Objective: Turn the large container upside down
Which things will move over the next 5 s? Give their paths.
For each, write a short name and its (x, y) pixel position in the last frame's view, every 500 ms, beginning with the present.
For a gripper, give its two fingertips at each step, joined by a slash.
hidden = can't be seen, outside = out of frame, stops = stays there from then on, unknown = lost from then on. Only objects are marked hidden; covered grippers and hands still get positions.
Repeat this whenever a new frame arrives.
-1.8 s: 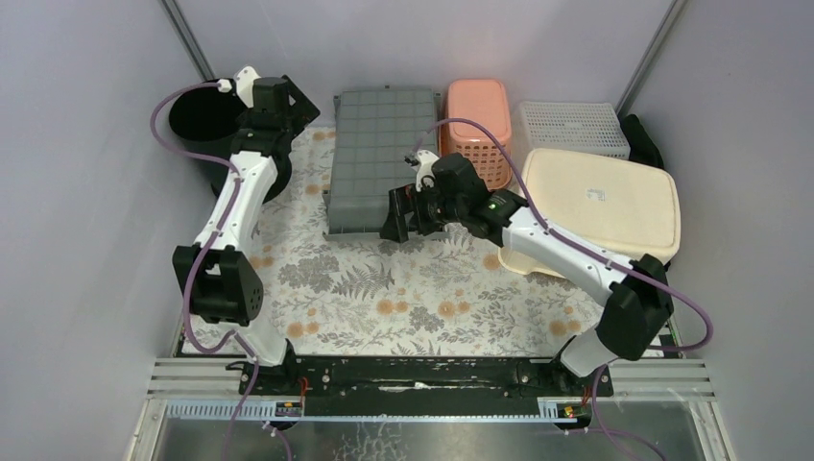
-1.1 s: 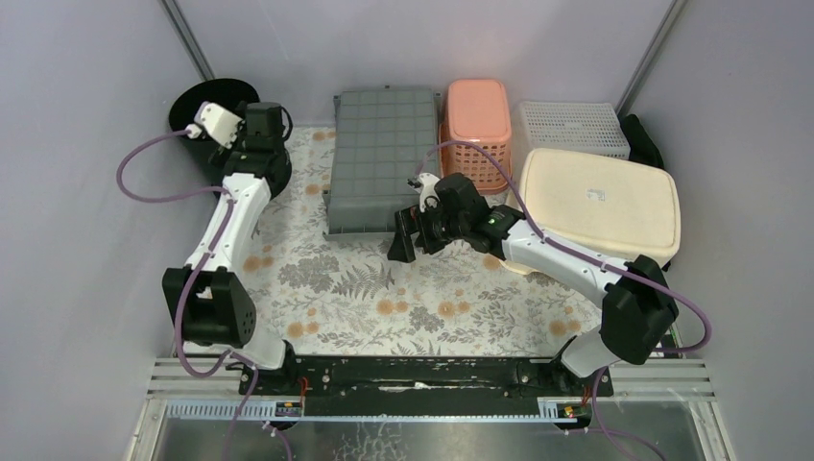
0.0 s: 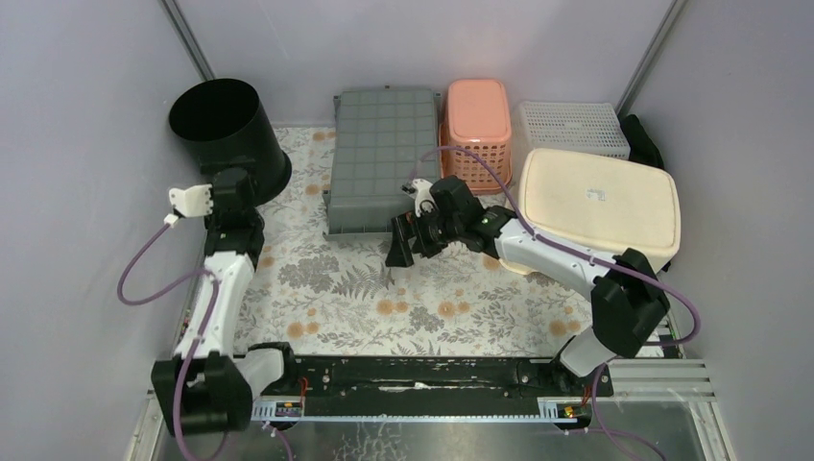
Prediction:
left gripper: (246, 171)/(220, 174) (293, 202)/(267, 201) (309, 208)/(273, 197) (356, 188)/(322, 159) (378, 122)/(351, 75) (369, 113)/(351, 62) (297, 106)/(270, 62) (285, 113)/(261, 81) (286, 121)/(260, 98) (284, 127)/(259, 113) (256, 116)/(254, 116)
right gripper: (387, 265)/(410, 266) (373, 248)/(396, 248) (374, 252)/(397, 251) (375, 253)/(398, 251) (379, 254)/(403, 254) (383, 258)/(407, 257) (388, 262)/(411, 261) (392, 268)/(416, 267) (393, 271)/(417, 271) stops

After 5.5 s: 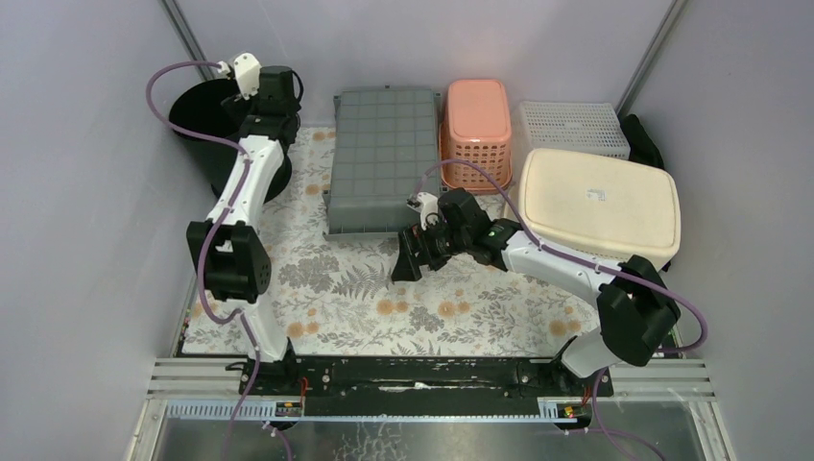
left gripper: (226, 104)/(249, 120) (233, 105)/(251, 122) (274, 77)/(289, 111) (281, 89)/(295, 121) (277, 114)/(290, 138) (281, 134)/(294, 158) (274, 107)/(288, 138) (240, 35)/(253, 66) (285, 97)/(270, 64) (295, 93)/(274, 50) (315, 67)/(296, 24)
right gripper: (392, 280)/(417, 279) (392, 282)/(417, 281) (392, 286)/(418, 283) (390, 287)/(415, 281) (387, 287)/(412, 278) (377, 276)/(401, 265) (380, 279)/(404, 268) (386, 285)/(412, 277) (386, 286)/(412, 279) (387, 288)/(413, 279) (392, 295)/(417, 284)

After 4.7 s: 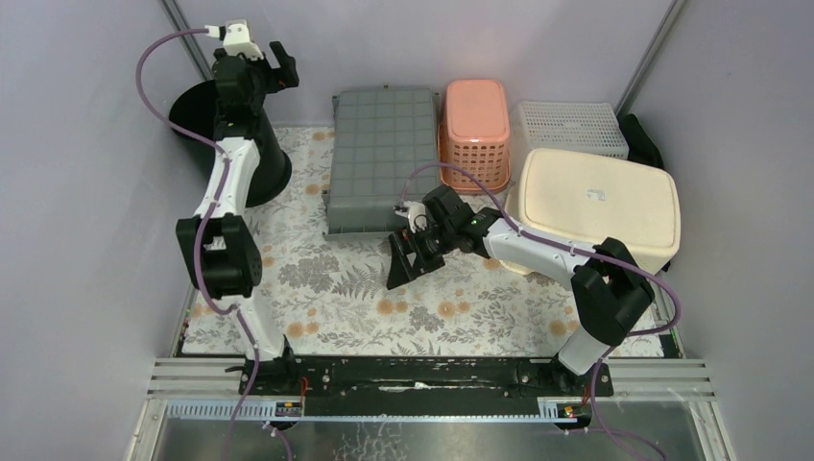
left gripper: (296, 84)/(275, 42) (332, 52)/(314, 8) (331, 23)/(270, 32) (347, 44)/(288, 47) (329, 78)/(286, 89) (294, 105)/(274, 128) (266, 112)/(261, 138) (259, 109)/(258, 134) (280, 95)/(288, 115) (307, 64)/(289, 73) (342, 65)/(281, 70)
right gripper: (388, 289)/(413, 279) (395, 299)/(421, 288) (397, 303)/(423, 293) (398, 305)/(425, 294) (392, 309)/(418, 297) (381, 316)/(407, 303) (372, 319)/(397, 304) (364, 307)/(389, 291) (359, 300)/(384, 283) (368, 308)/(392, 293) (366, 275)/(389, 267)

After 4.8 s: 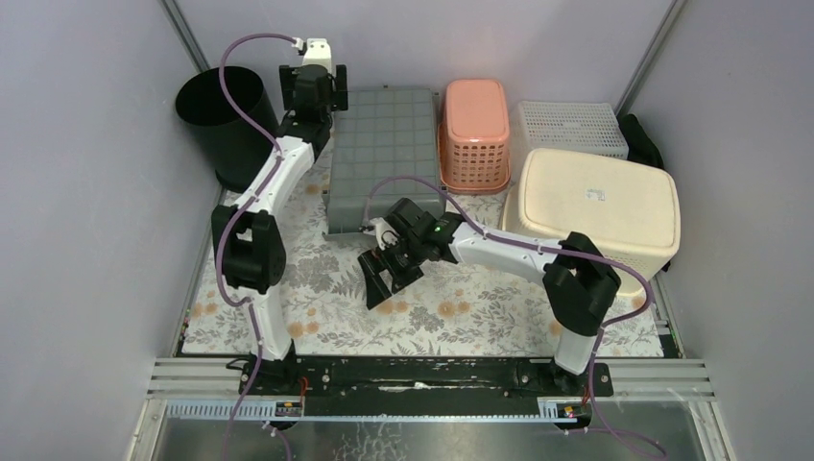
left gripper: (342, 66)/(284, 66) (347, 75)/(289, 83) (374, 128)/(345, 113) (383, 119)/(347, 105) (384, 115)/(347, 101) (385, 111)/(348, 97) (391, 110)/(354, 96) (399, 110)/(362, 94) (399, 110)/(362, 95) (400, 111)/(362, 96) (395, 119)/(354, 107)
right gripper: (369, 308)/(393, 294) (364, 221)/(385, 215) (371, 179)/(387, 141) (349, 177)/(368, 156) (346, 176)/(359, 167) (347, 178)/(359, 168) (352, 179)/(363, 168) (357, 176)/(368, 165) (358, 174)/(370, 162) (360, 175)/(371, 163) (364, 175)/(376, 164)

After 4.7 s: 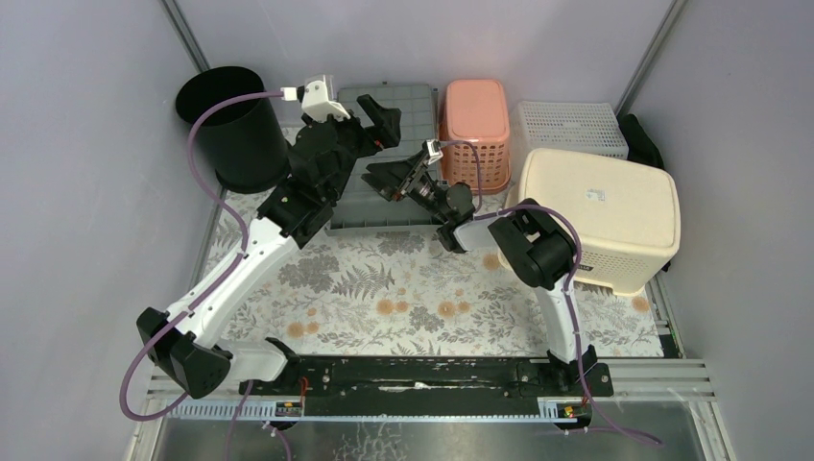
left gripper: (401, 112)/(362, 97) (390, 125)/(347, 116) (373, 124)/(331, 113) (347, 102)/(314, 75) (321, 81)/(298, 37) (301, 85)/(243, 62) (281, 98)/(216, 84) (269, 106)/(220, 92) (263, 107)/(231, 95) (263, 108)/(243, 99) (270, 111)/(252, 103)
right gripper: (361, 176)/(373, 164) (366, 174)/(379, 164) (372, 179)/(388, 173) (381, 194)/(403, 194) (389, 208)/(417, 216) (396, 223)/(422, 229) (400, 239)/(426, 243) (402, 248)/(428, 252) stops

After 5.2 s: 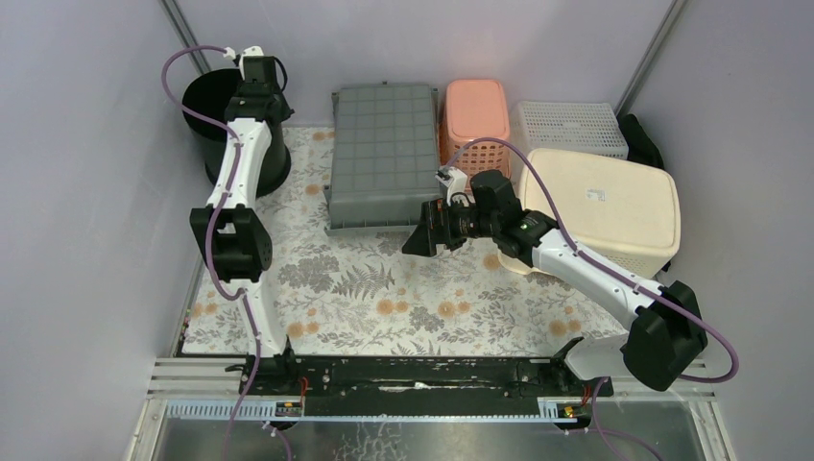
large black cylindrical bin: (235, 132) (234, 135) (233, 134) (233, 134) (234, 138) (244, 156) (258, 180) (270, 200) (272, 204) stops
left gripper: (275, 112)/(256, 104) (274, 115)/(256, 108) (273, 114)/(256, 107) (272, 115)/(256, 107) (276, 119)/(259, 111) (285, 129)/(267, 123) (296, 151)/(279, 145) (305, 175)/(287, 167) (301, 191)/(275, 171) (297, 208)/(263, 175) (288, 215)/(250, 176)

